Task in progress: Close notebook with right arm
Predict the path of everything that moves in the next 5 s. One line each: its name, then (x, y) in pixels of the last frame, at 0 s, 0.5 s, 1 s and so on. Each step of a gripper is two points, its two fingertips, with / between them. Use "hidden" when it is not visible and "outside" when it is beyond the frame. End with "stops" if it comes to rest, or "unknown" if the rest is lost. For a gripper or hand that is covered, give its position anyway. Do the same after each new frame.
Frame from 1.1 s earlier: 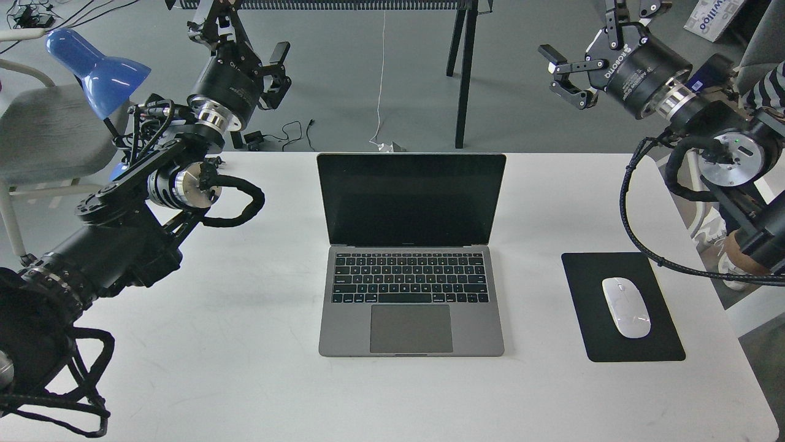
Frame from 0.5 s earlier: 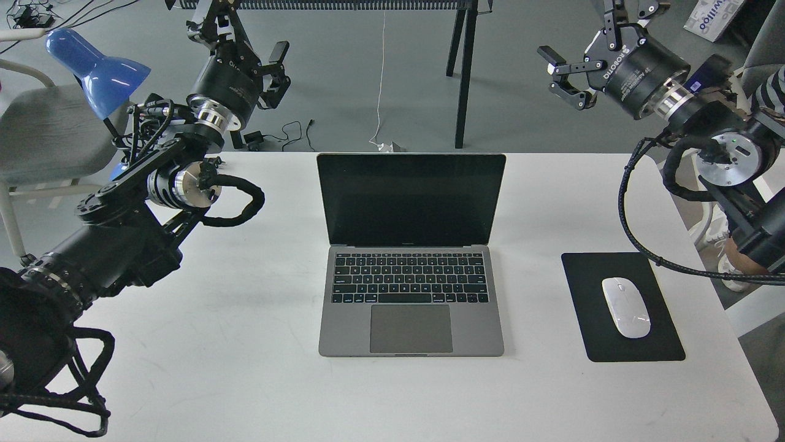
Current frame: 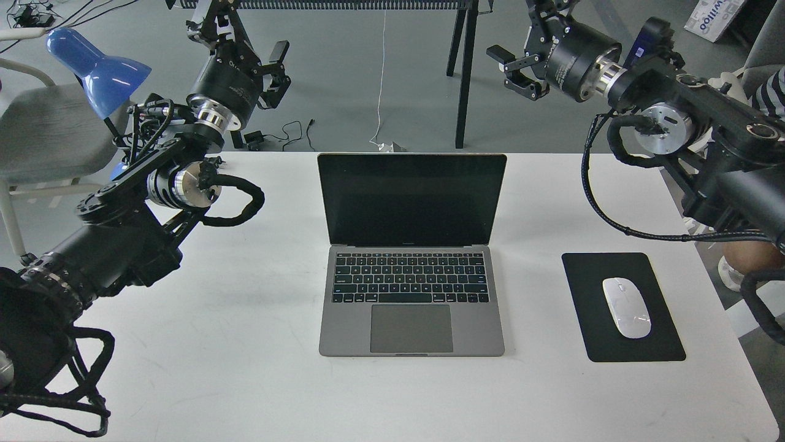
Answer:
grey laptop: (411, 254) (411, 254) (411, 255) (411, 259) (411, 270) (411, 287) (411, 297) stops
robot's right gripper: outside/(486, 46) (429, 54)/(452, 96) (410, 96)/(442, 128) (380, 120)/(414, 150) (374, 153)/(412, 179) (366, 197)/(406, 218) (370, 254)/(410, 268) (387, 302)/(426, 313) (403, 326)/(442, 337) (386, 187)/(420, 210) outside/(501, 50)

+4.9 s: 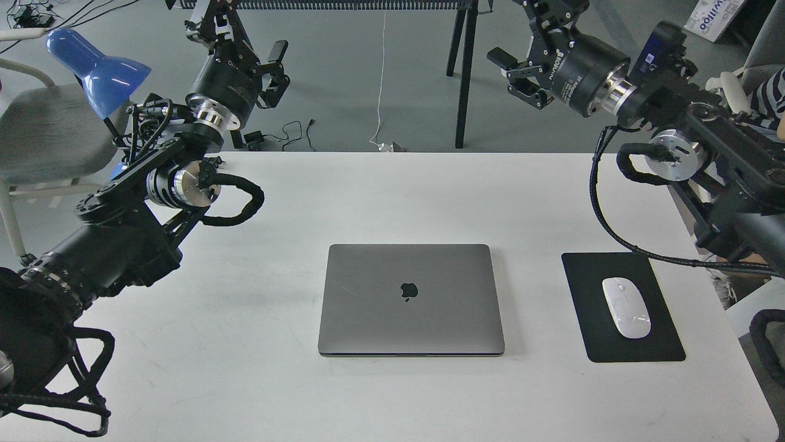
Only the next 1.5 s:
robot's right gripper: outside/(483, 50) (541, 12)/(507, 73) (537, 13)/(502, 74) unknown

